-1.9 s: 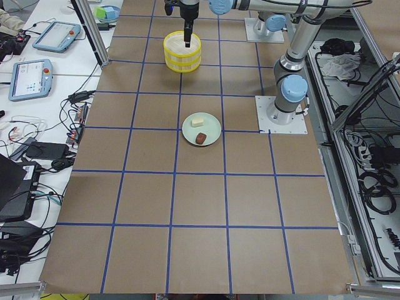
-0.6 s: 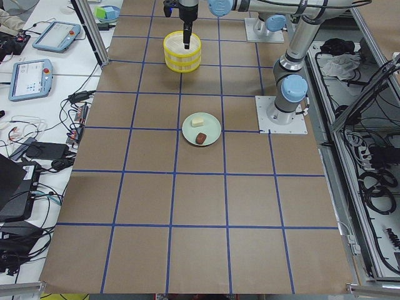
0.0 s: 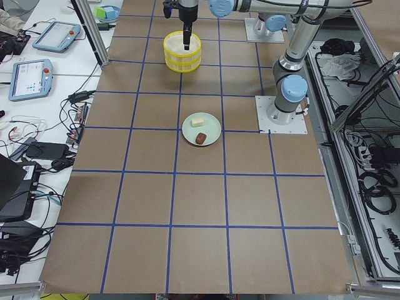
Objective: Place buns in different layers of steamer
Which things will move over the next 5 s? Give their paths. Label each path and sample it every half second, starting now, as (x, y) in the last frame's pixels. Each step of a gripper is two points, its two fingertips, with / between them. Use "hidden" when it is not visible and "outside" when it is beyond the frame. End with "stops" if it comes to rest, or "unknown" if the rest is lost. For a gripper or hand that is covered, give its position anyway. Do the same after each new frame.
pale cream bun: (198, 122) (198, 122) (198, 122) (198, 122) (198, 122) (198, 122) (198, 122) (195, 117) (189, 103) (183, 89) (180, 71)
yellow steamer layer: (182, 47) (182, 47) (182, 47) (182, 47) (182, 47) (183, 43) (185, 28) (187, 16) (192, 9) (196, 3) (199, 0)
robot's left gripper: (187, 50)/(188, 38) (187, 52)/(189, 39) (187, 74)/(188, 61) (190, 101)/(191, 87) (193, 115)/(193, 101) (197, 123)/(195, 110) (197, 127)/(195, 114) (198, 127)/(197, 119) (193, 120)/(193, 118) (182, 94)/(182, 93) (178, 71)/(178, 70)
robot's right gripper: outside outside (182, 8)/outside (180, 35)/(180, 26) (182, 40)/(182, 31) (182, 38)/(182, 36) (182, 26)/(183, 25) outside outside outside outside

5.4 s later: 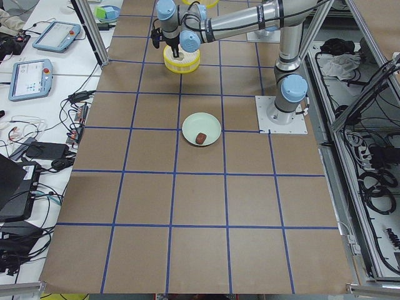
yellow steamer layer: (200, 0) (200, 0) (200, 0) (200, 0) (199, 0) (193, 3) (188, 6) (184, 17) (181, 31) (178, 44) (179, 47)
robot's left gripper: (177, 57)/(177, 56) (181, 48)/(181, 47) (181, 53)/(181, 51) (180, 55)/(178, 47) (180, 57)/(176, 43) (175, 60)/(172, 46) (173, 72)/(171, 59) (175, 88)/(176, 76) (187, 113)/(191, 99) (196, 129)/(203, 115) (196, 139)/(203, 125)
robot's right gripper: outside outside outside outside outside outside outside (179, 15)/(179, 15) (177, 27)/(177, 26) (179, 33)/(179, 32) (179, 36)/(179, 35)

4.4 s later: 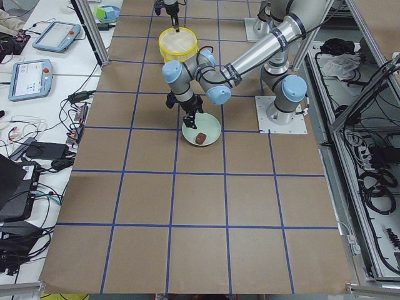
brown bun: (201, 138) (201, 138) (201, 138) (201, 138) (201, 138) (201, 138) (202, 137) (197, 129) (191, 113) (186, 90) (182, 64)
robot's left gripper: (196, 128)/(202, 114) (196, 137)/(203, 123) (195, 140)/(202, 126) (196, 141)/(202, 127) (196, 142)/(203, 128) (197, 142)/(203, 129) (199, 139)/(202, 133) (195, 132)/(196, 129) (189, 115)/(190, 114) (183, 89)/(183, 88) (177, 61)/(177, 60)
robot's right gripper: (178, 32)/(178, 31) (179, 35)/(179, 35) (180, 36)/(180, 35) (181, 36)/(181, 36) (181, 34)/(181, 31) (181, 16)/(181, 7) outside outside outside stops

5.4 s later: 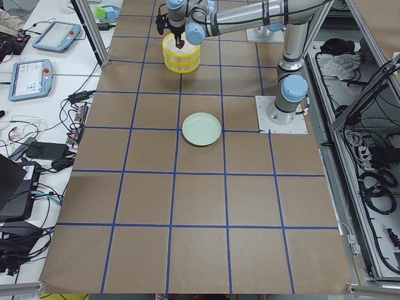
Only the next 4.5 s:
robot's left gripper: (178, 45)/(178, 44) (178, 37)/(177, 36) (178, 40)/(177, 35) (176, 42)/(174, 26) (169, 53)/(168, 38) (172, 65)/(172, 52) (186, 55)/(186, 43) (187, 46)/(187, 33) stops

